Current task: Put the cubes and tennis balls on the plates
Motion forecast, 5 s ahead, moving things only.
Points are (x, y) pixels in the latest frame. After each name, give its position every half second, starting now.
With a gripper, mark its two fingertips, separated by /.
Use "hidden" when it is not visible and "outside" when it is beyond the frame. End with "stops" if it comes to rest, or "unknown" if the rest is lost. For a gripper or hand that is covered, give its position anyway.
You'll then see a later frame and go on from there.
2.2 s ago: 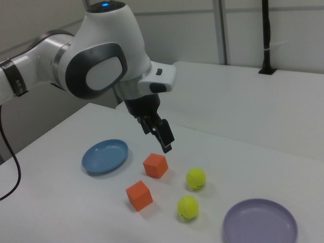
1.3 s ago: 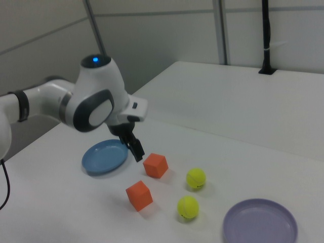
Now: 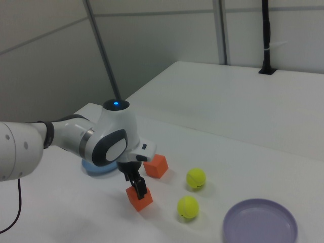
orange cube: (139, 195) (139, 195) (139, 194) (133, 185) (119, 167) (105, 148) (104, 147) (104, 149) stops
gripper: (141, 198)/(130, 181) (146, 201)/(134, 184) (147, 205)/(137, 191) (136, 179)/(127, 170) (110, 152)/(101, 143) (111, 150)/(104, 142) (105, 151)/(97, 142) (108, 153)/(97, 141) (119, 140)/(107, 128) (149, 148)/(131, 141) (161, 152)/(143, 145)

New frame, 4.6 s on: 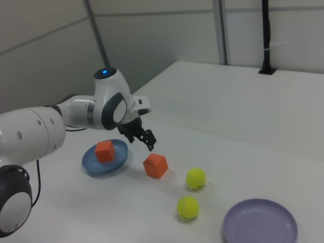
orange cube: (155, 166) (155, 166) (155, 166) (155, 166) (154, 166) (130, 153) (107, 141) (98, 138) (100, 142) stops
gripper: (151, 149)/(133, 142) (161, 153)/(143, 146) (162, 164)/(144, 157) (162, 173)/(144, 165) (160, 166)/(143, 159) (157, 155)/(145, 150) (111, 137)/(100, 132) (104, 139)/(92, 134) (106, 143)/(94, 138) (105, 128)/(89, 120) (126, 131)/(112, 121)

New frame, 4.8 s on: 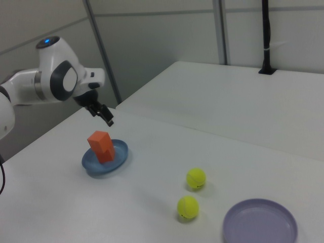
yellow tennis ball: (188, 207) (188, 207) (188, 207) (188, 207) (189, 208) (189, 209) (197, 208) (228, 202) (251, 214) (256, 218) (257, 220)
gripper: (111, 124)/(96, 115) (148, 150)/(134, 139) (172, 186)/(155, 170) (188, 206)/(171, 189) (197, 215)/(180, 198) (199, 218)/(182, 202) (197, 215)/(184, 202) (232, 206)/(220, 190) (260, 227)/(249, 209) (265, 216)/(249, 190) (226, 175)/(211, 154)

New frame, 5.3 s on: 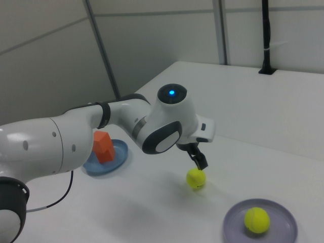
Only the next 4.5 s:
yellow tennis ball: (257, 220) (257, 220) (257, 220) (257, 220) (257, 220) (260, 226) (263, 232) (255, 234) (247, 235) (241, 236)
yellow tennis ball: (196, 178) (196, 178) (196, 178) (198, 177) (203, 171) (242, 197) (281, 224) (277, 219) (273, 213) (270, 209)
gripper: (201, 167)/(186, 149) (198, 174)/(184, 156) (199, 185)/(185, 167) (205, 189)/(193, 173) (210, 180)/(200, 167) (253, 202)/(243, 184) (287, 238)/(277, 216) (277, 236)/(267, 216) (261, 215)/(245, 189) (189, 161)/(171, 142)

